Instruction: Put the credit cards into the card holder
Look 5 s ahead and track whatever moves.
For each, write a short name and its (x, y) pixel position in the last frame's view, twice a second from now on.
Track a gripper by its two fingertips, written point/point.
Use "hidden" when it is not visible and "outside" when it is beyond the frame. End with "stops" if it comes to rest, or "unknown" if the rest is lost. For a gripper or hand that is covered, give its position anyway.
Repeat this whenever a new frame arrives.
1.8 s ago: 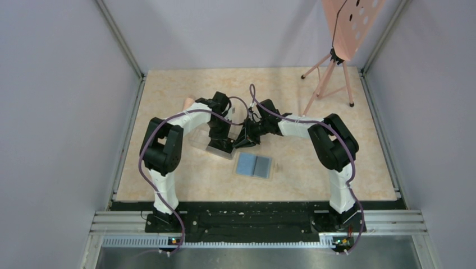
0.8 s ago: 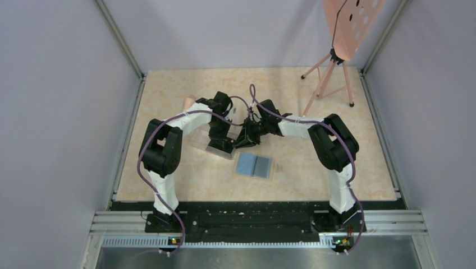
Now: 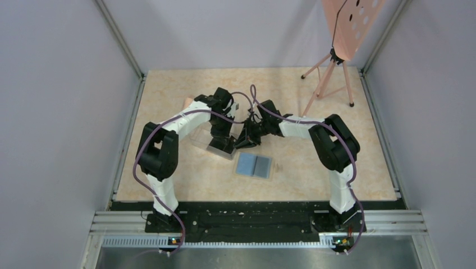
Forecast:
black credit card: (224, 144) (225, 143) (227, 139) (228, 130) (228, 127) (240, 127) (242, 131) (247, 139) (252, 152) (256, 161) (257, 163)
robot's left gripper: (227, 144)/(227, 144) (230, 144)/(231, 144) (230, 143)/(230, 143) (227, 127)/(227, 127) (225, 125)/(225, 125) (235, 126)/(235, 126) (237, 128)/(237, 128) (233, 137)/(236, 135) (233, 163)/(235, 163) (229, 169)/(230, 169) (231, 163)/(232, 163)
robot's right gripper: (234, 147)/(236, 148) (234, 147)/(236, 148) (234, 147)/(236, 148) (235, 140)/(242, 143) (243, 139)/(252, 143) (244, 130)/(249, 135) (240, 128)/(240, 128) (245, 137)/(245, 137) (251, 155)/(251, 155) (255, 160)/(255, 161) (257, 161)/(258, 161)

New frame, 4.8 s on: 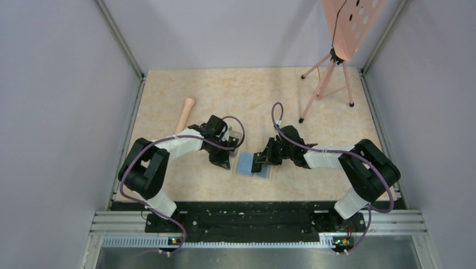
robot's left gripper: (228, 168)/(229, 168) (234, 158)/(235, 158) (234, 166)/(234, 166) (235, 168)/(235, 168) stops
robot's right gripper: (257, 161)/(257, 161) (258, 161)/(258, 162) (258, 161)/(258, 162) (256, 163)/(256, 163) (261, 161)/(261, 161) (261, 160)/(262, 160) (258, 162)/(258, 162) (258, 163)/(258, 163) (255, 165)/(255, 165) (246, 162)/(252, 165) (244, 165)/(257, 167)

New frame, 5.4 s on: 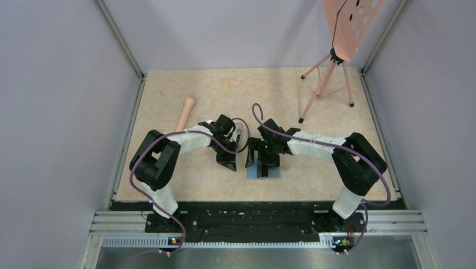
black credit card: (262, 168) (267, 169) (271, 171) (274, 173) (275, 173) (273, 173) (267, 173) (264, 173) (264, 173) (260, 171) (255, 169)
blue open card holder: (263, 168) (269, 169) (272, 171) (275, 173) (277, 173) (275, 173) (271, 173) (269, 172) (269, 172) (267, 172) (263, 171)
robot's left gripper: (236, 170)/(236, 170) (238, 169)/(238, 169) (243, 167)/(246, 167) (247, 167)/(250, 168) (246, 168)/(250, 168) (248, 170)/(251, 170) (248, 172)/(249, 172) (247, 171)/(248, 171) (247, 168)/(249, 169) (249, 167)/(250, 168) (247, 163)/(250, 164)
robot's right gripper: (247, 166)/(263, 168) (252, 170)/(271, 170) (255, 171)/(273, 172) (261, 172)/(279, 173) (267, 170)/(287, 169) (264, 172)/(282, 171) (259, 170)/(272, 171) (251, 169)/(260, 171) (260, 169)/(270, 171) (261, 174)/(265, 175) (257, 170)/(263, 171)

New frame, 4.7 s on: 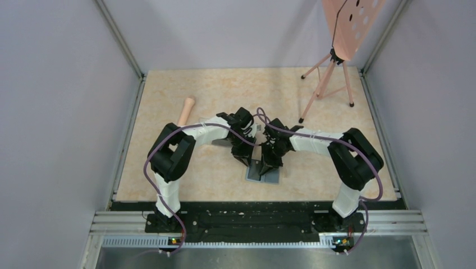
robot's left gripper: (249, 165)/(250, 166) (244, 165)/(247, 166) (242, 167)/(243, 168) (241, 157)/(246, 158) (238, 128)/(247, 132) (225, 125)/(231, 122) (223, 133)/(229, 130) (226, 136)/(229, 135) stops
robot's right gripper: (260, 173)/(262, 174) (257, 169)/(264, 170) (258, 169)/(259, 169) (254, 164)/(261, 165) (246, 146)/(257, 148) (236, 134)/(246, 137) (235, 134)/(240, 136) stops

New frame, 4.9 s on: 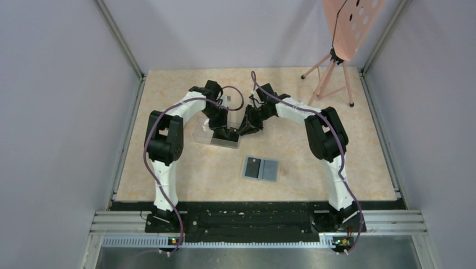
black credit card: (225, 134) (225, 134) (225, 134) (225, 134) (226, 134) (226, 134) (227, 130) (232, 131) (246, 144) (254, 155) (256, 160)
robot's left gripper: (228, 136)/(228, 136) (228, 135)/(229, 135) (227, 137)/(228, 137) (227, 138)/(227, 138) (228, 136)/(229, 136) (233, 135)/(234, 135) (233, 134)/(233, 134) (226, 122)/(226, 122) (243, 142)/(243, 142) (253, 154)/(253, 154) (254, 157)/(254, 157)
robot's right gripper: (238, 134)/(240, 135) (237, 134)/(240, 135) (237, 134)/(239, 135) (237, 134)/(239, 135) (238, 135)/(240, 136) (237, 136)/(239, 137) (237, 136)/(239, 137) (239, 132)/(245, 134) (257, 156)/(261, 157) (269, 167)/(271, 168) (278, 176)/(280, 176)

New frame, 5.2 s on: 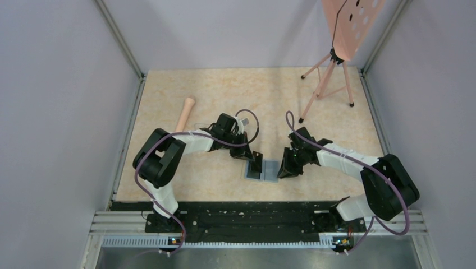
black credit card: (257, 162) (260, 162) (260, 162) (261, 163) (261, 164) (262, 166) (262, 169) stops
robot's left gripper: (254, 159)/(254, 159) (257, 159)/(257, 159) (260, 158)/(260, 158) (260, 160)/(260, 160) (259, 162)/(259, 162) (261, 163)/(261, 163) (260, 167)/(260, 167) (262, 167)/(262, 167) (252, 168)/(262, 169) (257, 172)/(264, 172) (264, 172)/(272, 173)

